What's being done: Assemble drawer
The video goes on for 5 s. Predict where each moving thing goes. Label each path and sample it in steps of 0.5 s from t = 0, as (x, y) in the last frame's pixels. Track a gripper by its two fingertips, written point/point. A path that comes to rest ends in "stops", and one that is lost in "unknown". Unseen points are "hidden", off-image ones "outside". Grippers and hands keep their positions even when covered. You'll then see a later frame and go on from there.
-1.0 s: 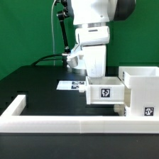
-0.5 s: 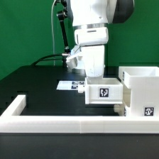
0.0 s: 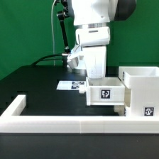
white drawer with knob: (105, 91) (106, 91) (108, 92) (112, 92) (118, 92) (121, 92) (121, 92) (121, 92) (121, 92) (123, 92) (130, 92)
gripper: (96, 90)/(96, 90) (97, 90)/(97, 89) (99, 89)/(99, 89) (100, 90)/(100, 90) (109, 90)/(109, 90) (111, 90)/(111, 90) (114, 81)/(111, 76) (90, 85)/(87, 78) (88, 94)/(85, 86) (101, 98)/(99, 89) (104, 99)/(102, 90)

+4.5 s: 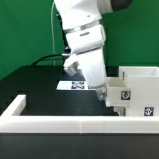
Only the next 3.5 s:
white drawer with knob: (123, 92) (130, 92) (138, 92) (138, 92) (138, 92) (138, 92) (142, 91) (141, 92)
gripper: (101, 98)/(99, 89) (104, 99)/(102, 90) (117, 99)/(113, 90) (100, 100)/(98, 90) (100, 99)/(97, 90) (109, 97)/(104, 88) (121, 96)/(116, 87) (94, 98)/(91, 89)

